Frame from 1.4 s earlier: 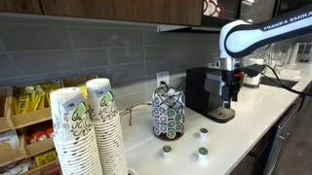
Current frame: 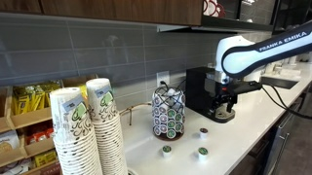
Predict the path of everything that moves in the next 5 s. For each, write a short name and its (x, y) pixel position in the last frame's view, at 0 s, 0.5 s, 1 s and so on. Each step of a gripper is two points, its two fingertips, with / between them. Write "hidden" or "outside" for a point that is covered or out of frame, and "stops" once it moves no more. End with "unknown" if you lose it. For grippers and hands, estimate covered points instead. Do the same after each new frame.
gripper: (228, 112)/(214, 116) (225, 117)/(209, 119) (225, 117)/(209, 119) (224, 121)/(208, 124) (223, 126)/(207, 129) (223, 131)/(206, 135) (220, 146)/(203, 149) (214, 150)/(197, 153) (211, 151)/(195, 154) (209, 151)/(197, 153) (208, 150)/(199, 152)

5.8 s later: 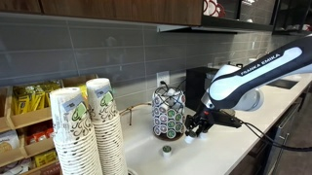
green-lidded coffee pod: (190, 137) (186, 130) (182, 122) (181, 115) (181, 108) (181, 105) (183, 104) (185, 102) stops
gripper: (195, 136)/(187, 135) (195, 135)/(186, 134) (188, 122)/(180, 119) (186, 116)/(179, 111) (186, 110)/(179, 104) (186, 108)/(179, 102) (186, 107)/(180, 100) (189, 105)/(184, 98) stops

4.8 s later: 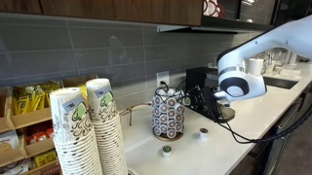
gripper: (187, 106)/(184, 98) (188, 106)/(185, 98) (192, 108)/(188, 100) (194, 105)/(190, 98) (194, 105)/(190, 98) (190, 104)/(187, 96) (189, 105)/(186, 97) (188, 105)/(186, 98) (188, 104)/(186, 97) (186, 104)/(184, 96) (184, 104)/(183, 96)

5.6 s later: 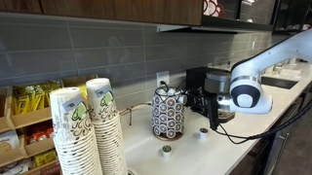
gripper: (183, 105)/(181, 95) (185, 106)/(182, 92) (183, 102)/(180, 89) (183, 104)/(179, 91) (188, 106)/(182, 93) (199, 111)/(189, 101) (203, 126)/(190, 119) (203, 128)/(190, 122) (206, 126)/(192, 122) (210, 129)/(198, 128) (213, 128)/(201, 130)

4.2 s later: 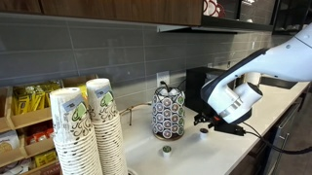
gripper: (208, 127)/(195, 124) (212, 128)/(199, 129) (213, 127)/(201, 130) (211, 126)/(200, 129) (211, 124)/(200, 128) (210, 124)/(199, 128) (210, 125)/(199, 129) (209, 127)/(198, 131) stops

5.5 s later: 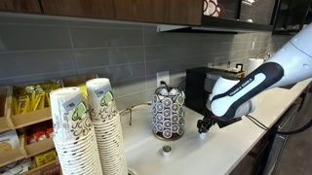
brown-lidded coffee pod: (203, 133) (199, 127) (196, 120) (191, 115) (188, 112) (188, 111) (188, 113) (189, 116) (190, 113) (189, 111) (188, 109)
gripper: (206, 130)/(200, 133) (204, 125)/(198, 126) (200, 117)/(195, 117) (197, 115)/(192, 113) (193, 110)/(188, 108) (192, 110)/(188, 108) (192, 113)/(188, 111) (194, 115)/(190, 114) (194, 113)/(191, 112) (193, 110)/(190, 108) (191, 110)/(188, 107)

